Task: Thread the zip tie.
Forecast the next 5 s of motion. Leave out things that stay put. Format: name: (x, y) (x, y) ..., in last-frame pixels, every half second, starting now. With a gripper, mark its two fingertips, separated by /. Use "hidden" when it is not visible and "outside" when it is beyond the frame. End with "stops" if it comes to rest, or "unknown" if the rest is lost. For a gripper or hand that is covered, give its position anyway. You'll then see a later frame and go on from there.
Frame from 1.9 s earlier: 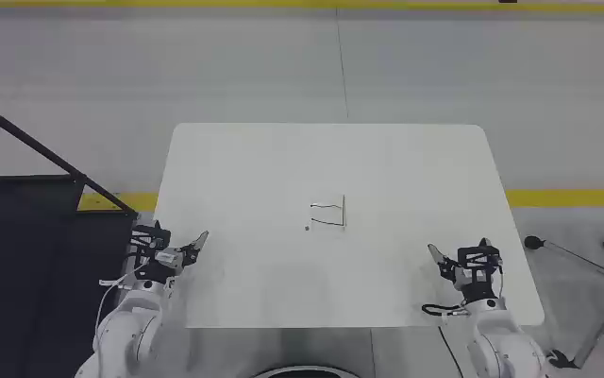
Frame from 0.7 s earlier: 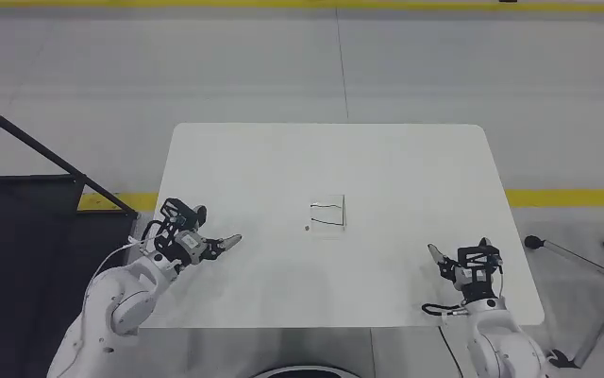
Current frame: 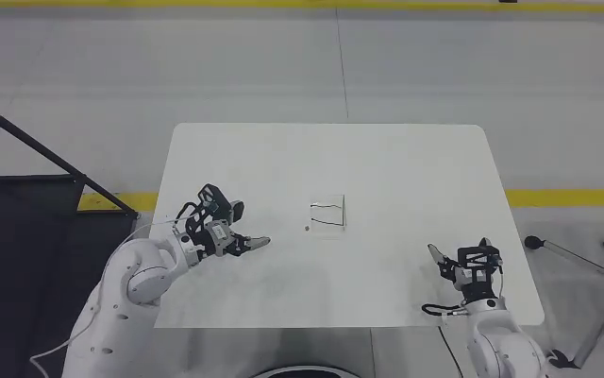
robot's left gripper: (239, 203)/(270, 243) (264, 209)/(291, 236) (278, 208)/(302, 217) (275, 213)/(302, 216) (291, 212)/(316, 206) (301, 208)/(319, 202) (306, 208)/(319, 204) (310, 207)/(318, 204) (313, 205)/(314, 205) (310, 202)/(311, 201) (303, 211)/(303, 211)

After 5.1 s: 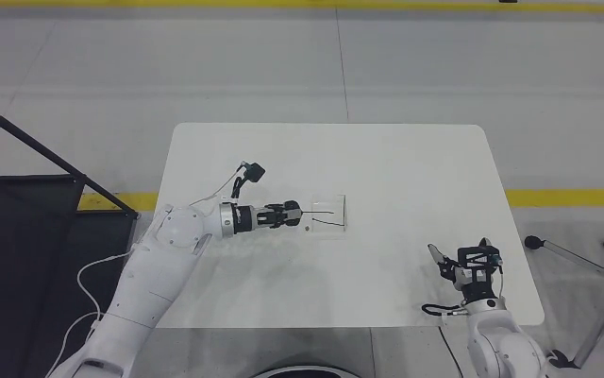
black zip tie: (316, 212) (316, 216) (310, 219) (308, 222) (314, 228) (316, 233) (318, 236) (319, 236) (318, 231) (324, 221) (327, 209)
robot's left gripper: (303, 211)/(303, 211) (301, 214)/(302, 214) (294, 219)/(294, 219) (292, 222)/(292, 222) (298, 227)/(298, 227) (301, 232)/(301, 232) (301, 234)/(301, 234) (302, 235)/(302, 235) (296, 219)/(294, 227) (288, 203)/(280, 216) (292, 201)/(285, 218)
robot's right gripper: (426, 246)/(486, 241) (400, 248)/(448, 233) (373, 252)/(398, 227) (369, 257)/(382, 229) (356, 254)/(354, 233) (341, 241)/(335, 231) (329, 239)/(327, 235) (327, 237)/(327, 237) (333, 232)/(333, 231) (336, 222)/(336, 222) (337, 216)/(337, 216)

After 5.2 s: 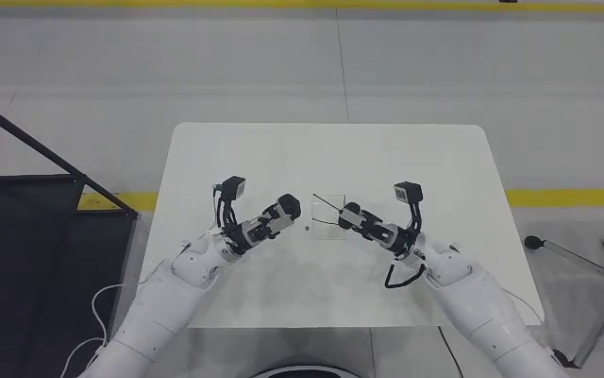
black zip tie: (328, 203) (327, 204) (323, 206) (322, 206) (322, 206) (321, 206) (321, 206) (321, 205) (320, 205) (307, 201) (290, 197)
robot's left gripper: (296, 200)/(290, 220) (316, 200)/(314, 220) (323, 200)/(324, 210) (323, 200)/(324, 208) (324, 202)/(325, 206) (323, 200)/(324, 206) (322, 201)/(323, 203) (323, 200)/(324, 203) (323, 201)/(323, 201) (308, 195)/(308, 195) (288, 199)/(288, 199)
robot's right gripper: (340, 210)/(340, 210) (337, 212)/(337, 212) (335, 212)/(335, 212) (334, 212)/(334, 212) (334, 211)/(334, 211) (333, 212)/(333, 212) (333, 212)/(333, 212) (333, 212)/(332, 212) (333, 211)/(332, 211) (350, 211)/(345, 199) (350, 217)/(351, 197)

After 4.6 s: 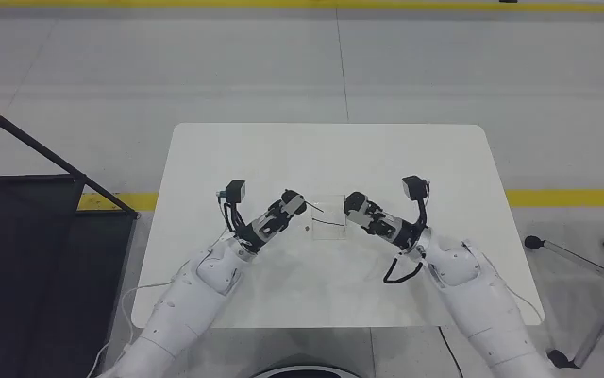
black zip tie: (304, 200) (286, 196) (269, 192) (262, 191) (256, 186) (244, 182) (243, 182) (242, 182) (250, 185) (272, 198) (302, 226)
black zip tie: (327, 223) (327, 223) (327, 223) (327, 223) hidden hidden hidden hidden hidden hidden (342, 229)
robot's left gripper: (302, 195)/(302, 195) (288, 199)/(288, 199) (265, 185)/(265, 185) (259, 184)/(259, 184) (251, 180)/(251, 180) (240, 177)/(240, 177) (238, 177)/(238, 177) (237, 177)/(237, 177) (242, 177)/(242, 177) (272, 190)/(272, 190) (305, 220)/(305, 220)
robot's right gripper: (350, 215)/(348, 198) (350, 217)/(351, 197) (305, 242)/(334, 202) (297, 239)/(333, 198) (293, 240)/(323, 204) (304, 224)/(322, 207) (305, 220)/(316, 210) (309, 216)/(309, 215) (310, 202)/(311, 202) (324, 197)/(324, 197) (338, 229)/(339, 228)

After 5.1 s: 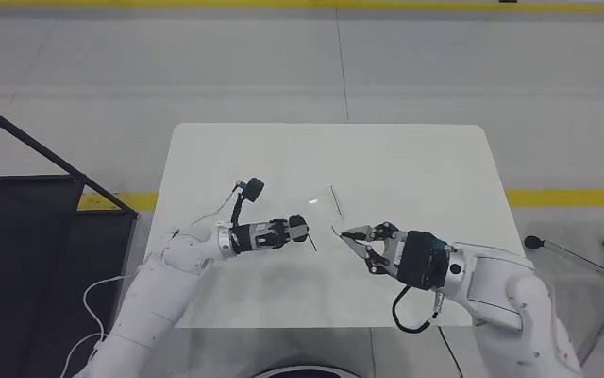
black zip tie: (307, 232) (310, 233) (319, 242) (317, 246) stops
black zip tie: (343, 235) (340, 240) (327, 245) (327, 252) (330, 248) (327, 242) (324, 240) (323, 236) (321, 233) (320, 230) (321, 227)
robot's left gripper: (309, 226)/(309, 226) (312, 227)/(312, 227) (324, 239)/(324, 239) stops
robot's right gripper: (340, 235)/(340, 235) (336, 240)/(336, 240) (323, 246)/(323, 245) (323, 253)/(323, 253) (326, 248)/(326, 247) (323, 243)/(323, 242) (320, 241)/(320, 241) (321, 237)/(321, 236) (321, 232)/(321, 231) (321, 223)/(322, 223) (325, 215)/(325, 215)

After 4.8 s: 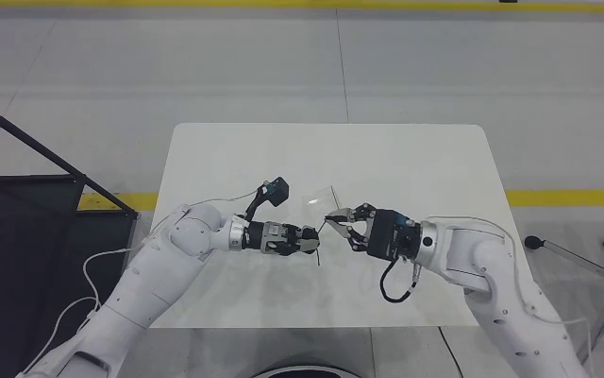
robot's right gripper: (324, 219)/(324, 218) (327, 211)/(327, 210) (330, 206)/(330, 205) (326, 213)/(327, 213) (331, 205)/(331, 204) (330, 206)/(330, 205) (325, 218)/(326, 217) (319, 243)/(319, 243) (320, 239)/(321, 239) (319, 243)/(319, 242) (316, 243)/(316, 242)

